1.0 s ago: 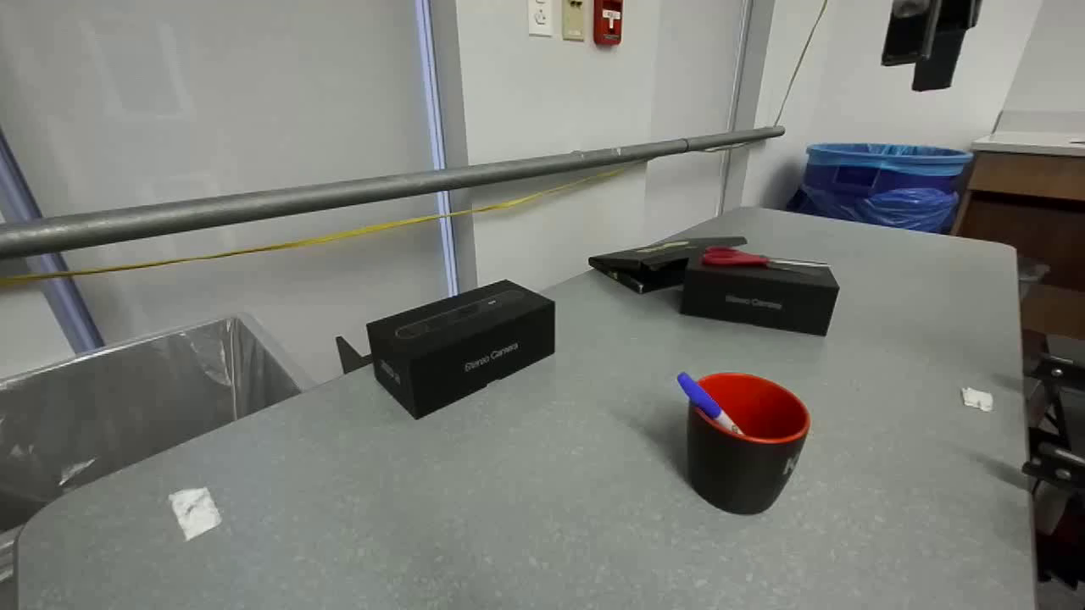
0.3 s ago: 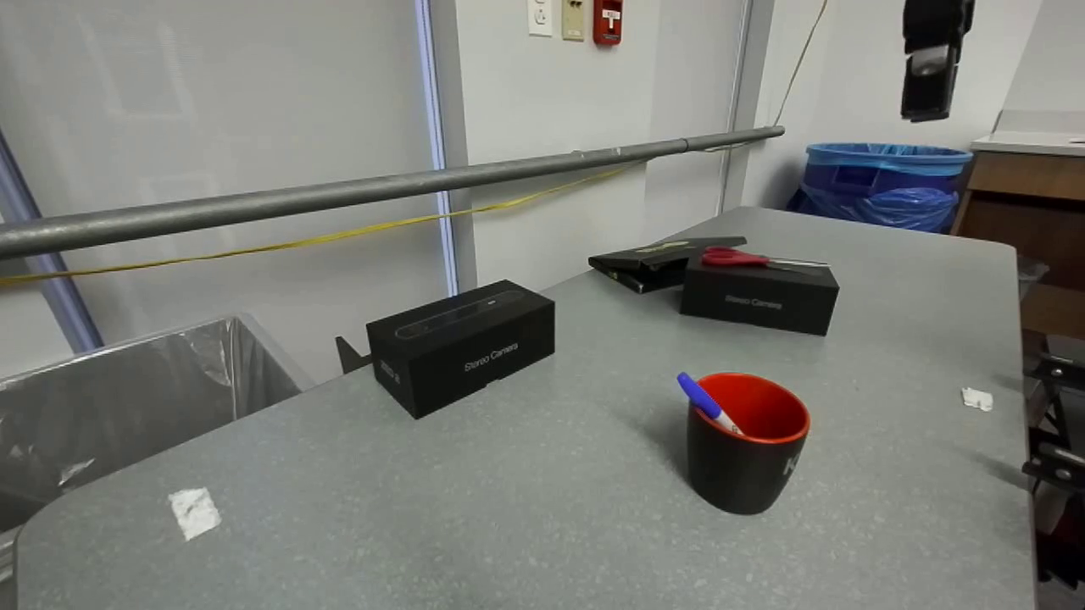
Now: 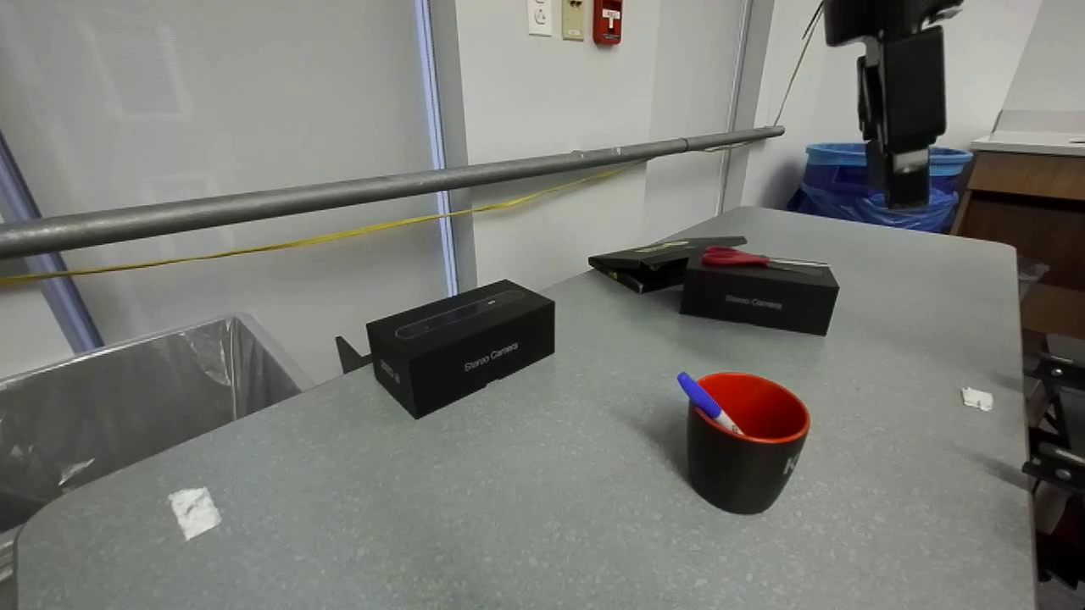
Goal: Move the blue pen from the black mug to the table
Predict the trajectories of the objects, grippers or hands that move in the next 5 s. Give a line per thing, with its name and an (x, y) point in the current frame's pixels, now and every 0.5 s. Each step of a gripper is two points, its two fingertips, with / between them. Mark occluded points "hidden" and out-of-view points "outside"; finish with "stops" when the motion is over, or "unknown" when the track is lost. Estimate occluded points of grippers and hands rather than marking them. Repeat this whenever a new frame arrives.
blue-capped white pen: (724, 420) (724, 420) (724, 420) (724, 420) (724, 420) (724, 420) (724, 420) (724, 420) (725, 423) (720, 410) (738, 302)
black robot gripper: (909, 205)/(882, 183) (901, 270)/(845, 231) (883, 276)/(832, 237) (831, 334)/(779, 282) (778, 391)/(726, 327) (759, 399)/(714, 337) (732, 413)/(692, 351) (725, 426)/(694, 380) (708, 416)/(697, 398) (700, 393)/(691, 381) (720, 275)/(711, 266)

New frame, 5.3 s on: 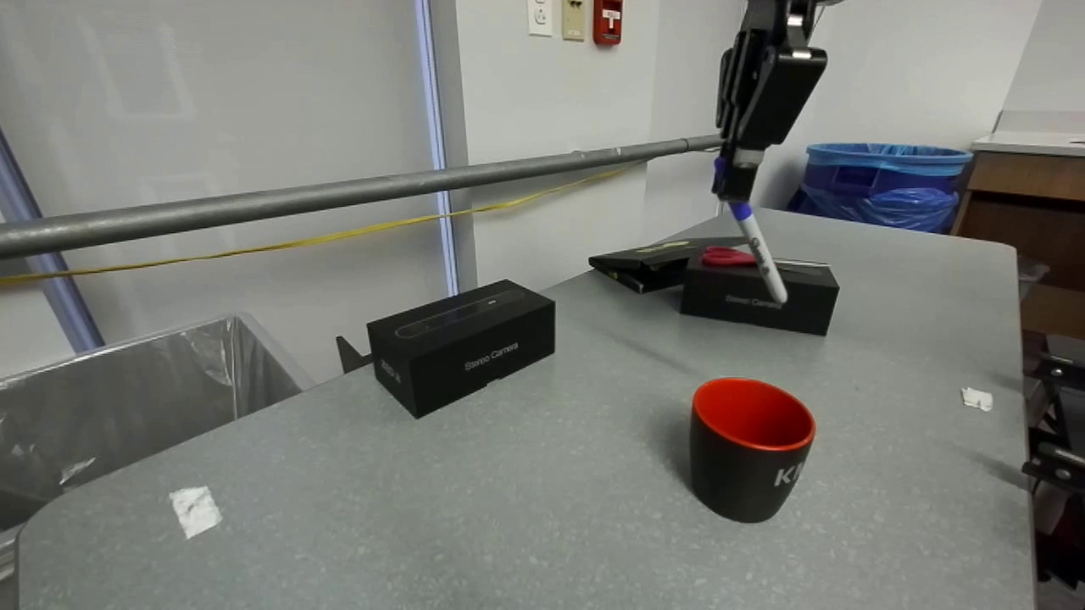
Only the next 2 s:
blue-capped white pen: (751, 232) (752, 279) (732, 322) (718, 338) (704, 354)
black robot gripper: (734, 200)/(726, 193) (730, 257)/(732, 252) (707, 303)/(714, 298) (687, 311)/(700, 299) (668, 319)/(687, 300)

